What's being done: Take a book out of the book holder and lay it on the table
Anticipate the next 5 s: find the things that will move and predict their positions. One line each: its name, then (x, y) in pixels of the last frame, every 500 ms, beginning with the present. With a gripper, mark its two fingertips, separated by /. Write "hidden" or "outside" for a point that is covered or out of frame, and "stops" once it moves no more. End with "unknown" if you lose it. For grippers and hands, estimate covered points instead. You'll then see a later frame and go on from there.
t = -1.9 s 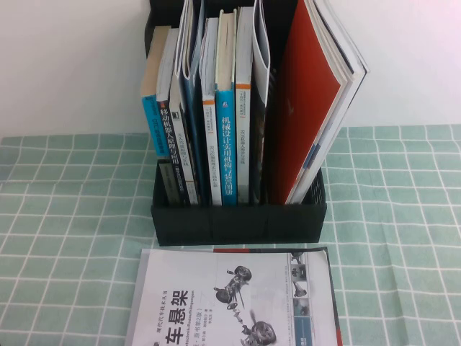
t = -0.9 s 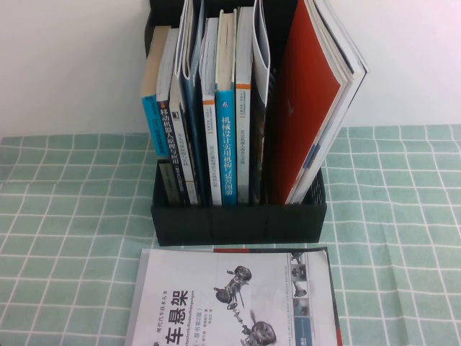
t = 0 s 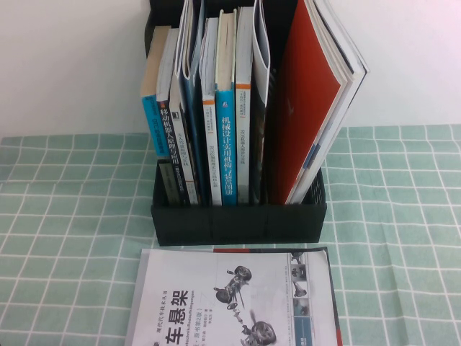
robot's left gripper: outside outside outside outside outside outside outside outside outside (95, 95)/(95, 95) (348, 46)/(349, 46)

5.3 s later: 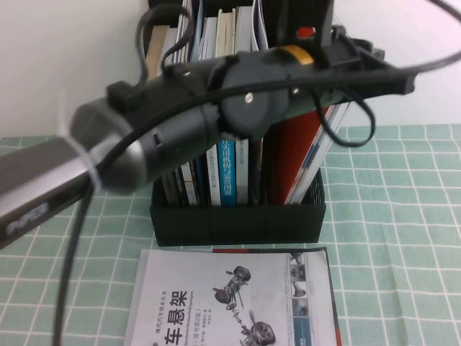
white magazine with portrait cover: (326, 97) (326, 97) (318, 96) (319, 96) (322, 96) (325, 97) (326, 97) (327, 97) (333, 86) (341, 71) (388, 50)
red book: (303, 105) (303, 105) (295, 103) (293, 102) (296, 103) (301, 104) (294, 103) (285, 101) (286, 101) (290, 102) (299, 103)
robot's left gripper: (405, 34)/(405, 34) (417, 57)/(417, 57) (399, 56)/(399, 56) (374, 51)/(374, 51) (362, 24)/(362, 24) (393, 41)/(393, 41) (371, 45)/(371, 45) (344, 42)/(344, 43) (344, 42)/(344, 42) outside outside
robot's right gripper: outside (453, 138)/(453, 138) (427, 119)/(430, 117) (374, 103)/(392, 89) (361, 116)/(378, 103) (376, 119)/(395, 108) (369, 109)/(388, 99) (347, 107)/(365, 98) (316, 138)/(329, 130) (346, 107)/(348, 107) outside

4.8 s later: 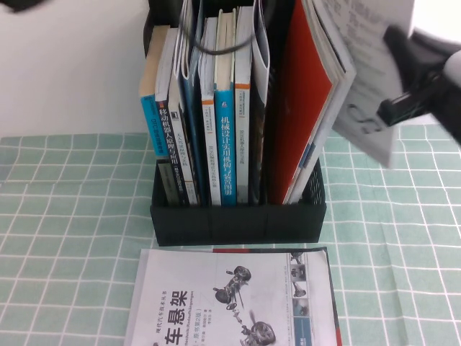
white magazine with portrait cover: (364, 47) (425, 54) (364, 97) (337, 133) (320, 221) (271, 239) (237, 221) (230, 219) (230, 226) (230, 232) (230, 260)
robot's left gripper: outside outside outside outside (43, 57)/(43, 57) outside outside outside outside outside outside
robot's right gripper: (395, 28)/(398, 27) outside (456, 21)/(459, 18) (400, 85)/(402, 82) (303, 182)/(304, 179) (247, 204)/(247, 201) (209, 179)/(209, 177) (203, 186)/(202, 183) (201, 219)/(200, 215) (203, 247)/(202, 218) (192, 275)/(192, 245)

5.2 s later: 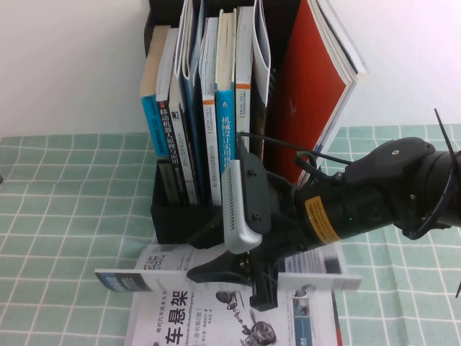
white magazine with portrait cover: (230, 271) (223, 321) (223, 321) (221, 308) (219, 293) (217, 277) (217, 299) (218, 311) stops
robot's left gripper: outside/(0, 169) (6, 165)/(6, 165) (6, 165)/(6, 165) (6, 165)/(6, 165) (6, 165)/(6, 165) (6, 165)/(6, 165) outside outside (23, 189)/(23, 189) (94, 269)/(94, 269) (117, 322)/(117, 322)
robot's right gripper: (192, 275)/(192, 246) (192, 267)/(193, 250) outside outside outside outside (386, 172)/(386, 172) (393, 312)/(393, 312) outside outside (412, 311)/(412, 311)

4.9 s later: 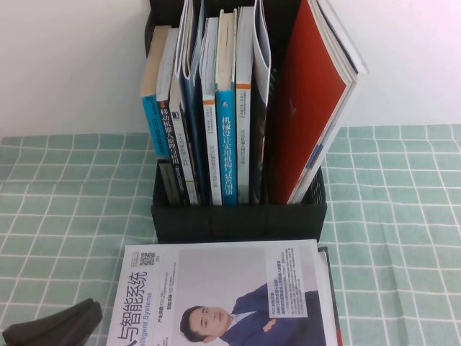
robot's left gripper: (115, 318)/(115, 318) (136, 336)/(136, 336) outside (145, 345)/(145, 345) outside outside outside (98, 339)/(98, 339) (30, 305)/(30, 305) outside outside

